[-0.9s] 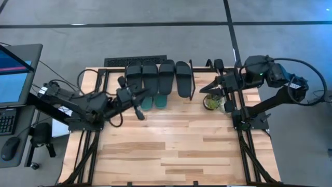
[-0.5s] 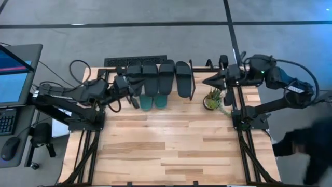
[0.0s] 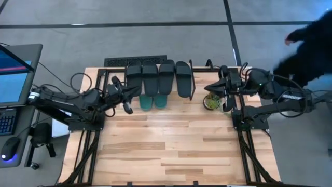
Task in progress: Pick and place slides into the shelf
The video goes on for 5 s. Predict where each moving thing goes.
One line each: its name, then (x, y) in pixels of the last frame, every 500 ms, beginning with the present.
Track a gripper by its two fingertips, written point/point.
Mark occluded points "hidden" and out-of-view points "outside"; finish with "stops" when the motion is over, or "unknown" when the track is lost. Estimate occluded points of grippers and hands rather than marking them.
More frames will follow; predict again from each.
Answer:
robot's left gripper: (140, 84)/(141, 85) (134, 89)/(134, 89) (124, 90)/(124, 90) (123, 93)/(123, 93) (122, 93)/(122, 93) (123, 94)/(124, 95) (125, 97)/(126, 97) (129, 106)/(129, 106) (130, 106)/(130, 107) (132, 111)/(132, 111) (133, 115)/(133, 115)
robot's right gripper: (204, 87)/(204, 87) (207, 91)/(207, 91) (213, 94)/(213, 94) (212, 99)/(212, 99) (210, 104)/(210, 104) (207, 108)/(207, 108) (206, 106)/(206, 106) (206, 105)/(206, 105) (207, 104)/(207, 104) (207, 104)/(207, 104) (206, 108)/(206, 108)

